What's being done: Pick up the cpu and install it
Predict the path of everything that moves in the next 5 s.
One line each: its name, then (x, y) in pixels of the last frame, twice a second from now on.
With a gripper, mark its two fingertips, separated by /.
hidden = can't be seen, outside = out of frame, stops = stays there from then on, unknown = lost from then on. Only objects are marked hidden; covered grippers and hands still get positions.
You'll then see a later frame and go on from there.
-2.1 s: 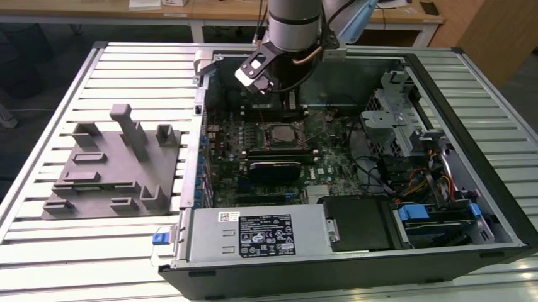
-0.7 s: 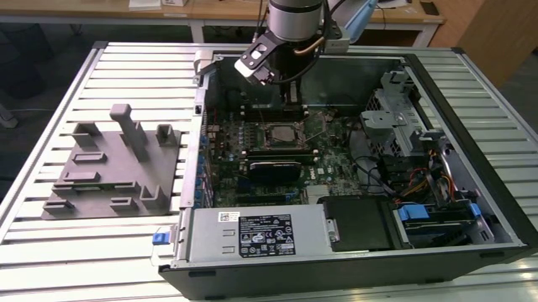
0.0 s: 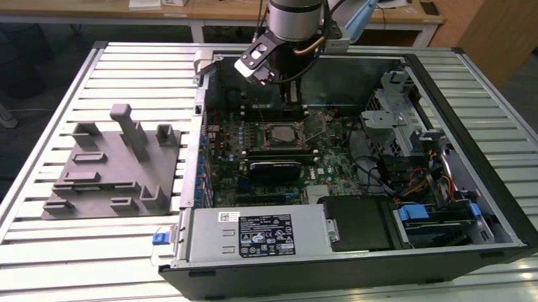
gripper: (286, 120)/(286, 120) (288, 120)/(288, 120) (293, 120)/(293, 120) (299, 120)/(299, 120) (305, 120)/(305, 120) (312, 120)/(312, 120) (319, 120)/(319, 120) (325, 120)/(325, 119) (331, 120)/(331, 119) stops

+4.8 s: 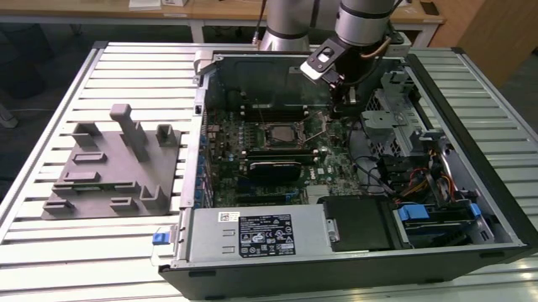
metal CPU socket load plate: (314, 128) (314, 128) (314, 128) (314, 128) (314, 128) (314, 127) (312, 126) (309, 125) (305, 125) (302, 124) (299, 124)
gripper: (332, 121)/(332, 121) (333, 123)/(333, 123) (332, 126)/(332, 125) (331, 127)/(331, 126) (328, 127)/(328, 127) (326, 127)/(326, 127) (323, 127)/(323, 127) (319, 127)/(319, 127) (314, 127)/(314, 127) (309, 127)/(309, 127) (306, 127)/(306, 127)

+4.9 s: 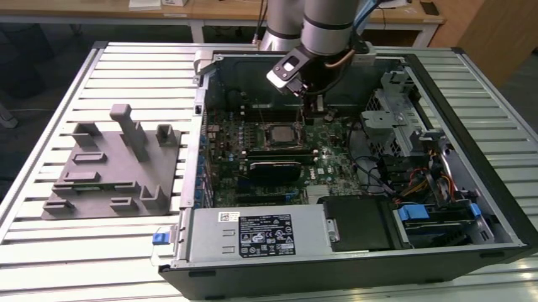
metal CPU socket load plate: (299, 124) (299, 124) (298, 124) (297, 124) (292, 128) (287, 131) stops
gripper: (306, 127)/(306, 127) (305, 128)/(305, 127) (305, 128)/(305, 128) (303, 128)/(303, 128) (298, 129)/(298, 129) (292, 129)/(292, 129) (287, 130)/(287, 130) stops

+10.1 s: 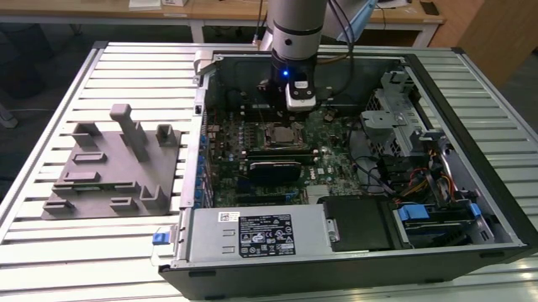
gripper: (286, 129)/(285, 129) (285, 129)/(285, 129) (285, 129)/(285, 129) (285, 129)/(285, 129) (285, 129)/(285, 129) (285, 129)/(285, 129) (285, 131)/(284, 131) (284, 132)/(284, 132) (282, 132)/(282, 132) (279, 133)/(279, 133) (276, 135)/(275, 135)

